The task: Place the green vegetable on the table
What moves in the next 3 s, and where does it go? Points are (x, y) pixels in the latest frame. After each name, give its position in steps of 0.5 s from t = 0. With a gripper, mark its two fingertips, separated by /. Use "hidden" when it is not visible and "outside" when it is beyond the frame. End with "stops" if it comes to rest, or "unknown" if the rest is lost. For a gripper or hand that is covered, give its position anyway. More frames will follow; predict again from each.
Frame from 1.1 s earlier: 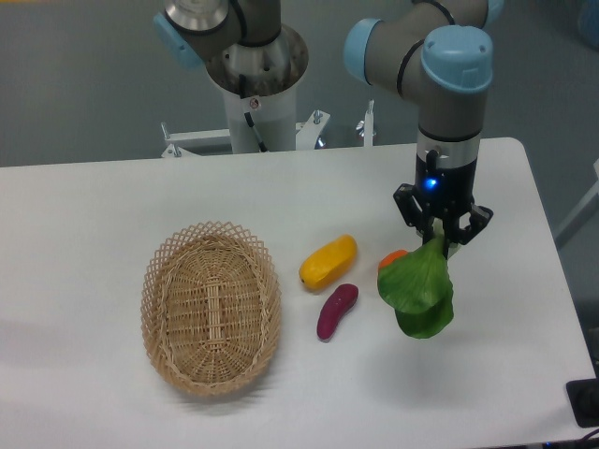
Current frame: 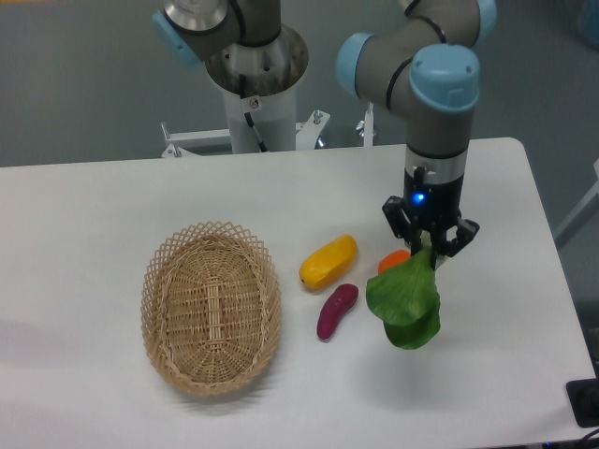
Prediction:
green leafy bok choy: (405, 297) (397, 329) (403, 363) (409, 371) stops
gripper: (435, 265)/(414, 257) (425, 294)/(406, 287) (436, 335)/(419, 327) (443, 344)/(402, 322) (447, 336)/(397, 315) (493, 292)/(437, 275) (511, 216)/(460, 189)

